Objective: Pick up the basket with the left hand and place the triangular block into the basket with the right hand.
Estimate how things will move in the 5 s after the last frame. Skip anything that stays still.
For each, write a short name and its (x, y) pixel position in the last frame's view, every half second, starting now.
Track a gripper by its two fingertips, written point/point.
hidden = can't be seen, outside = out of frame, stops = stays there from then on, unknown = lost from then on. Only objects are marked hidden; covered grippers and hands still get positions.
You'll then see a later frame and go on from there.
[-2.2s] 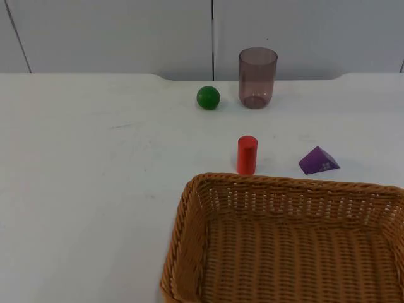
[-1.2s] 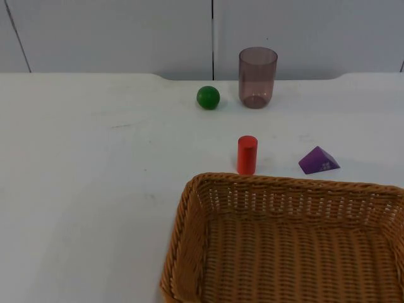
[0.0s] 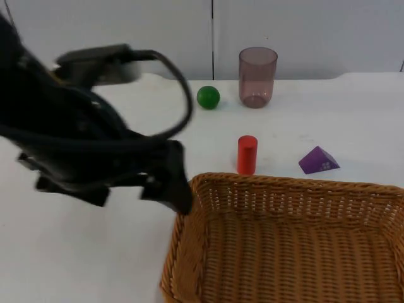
brown wicker basket: (299, 247) (299, 247) (303, 251) (281, 225) (204, 192) (118, 185) (106, 181) (106, 181) (107, 181) (108, 182) (109, 184)
robot's left gripper: (113, 198)/(178, 203) (169, 237)/(231, 246) (191, 259)/(209, 260) (181, 242)/(190, 242) (71, 190)/(80, 188) outside outside outside outside outside outside
robot's right gripper: outside outside outside outside outside outside outside outside (372, 120)/(388, 87) (350, 148)/(346, 109) (333, 170)/(326, 139)

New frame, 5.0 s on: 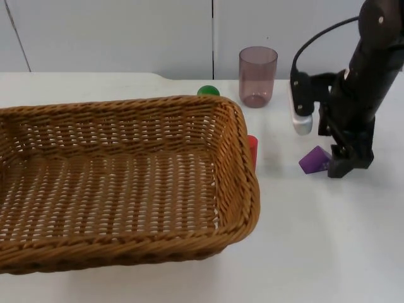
brown wicker basket: (109, 184) (109, 184) (109, 184) (108, 184) (108, 184) (107, 183) (106, 183) (106, 184) (105, 184) (98, 162) (92, 147)
purple triangular block: (319, 161) (320, 161) (334, 140) (371, 73) (334, 39) (245, 35) (186, 93) (158, 175) (166, 191) (157, 164) (149, 145)
robot's right gripper: (333, 170)/(326, 139) (330, 174)/(323, 152) (346, 155)/(345, 141) (378, 75)/(393, 66) outside (271, 40)/(286, 29) (162, 131)/(178, 114) (157, 185)/(177, 157) (166, 58)/(200, 20) outside outside

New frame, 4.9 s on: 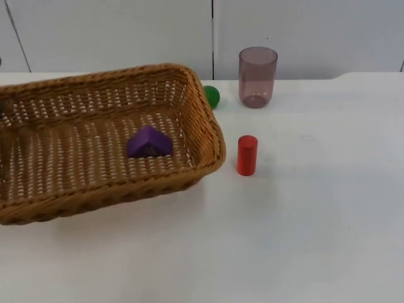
brown wicker basket: (92, 144) (93, 157) (93, 170) (93, 175) stops
purple triangular block: (150, 143) (147, 154) (144, 165) (143, 170) stops
robot's left gripper: outside outside outside/(13, 169) outside outside outside outside outside outside outside outside

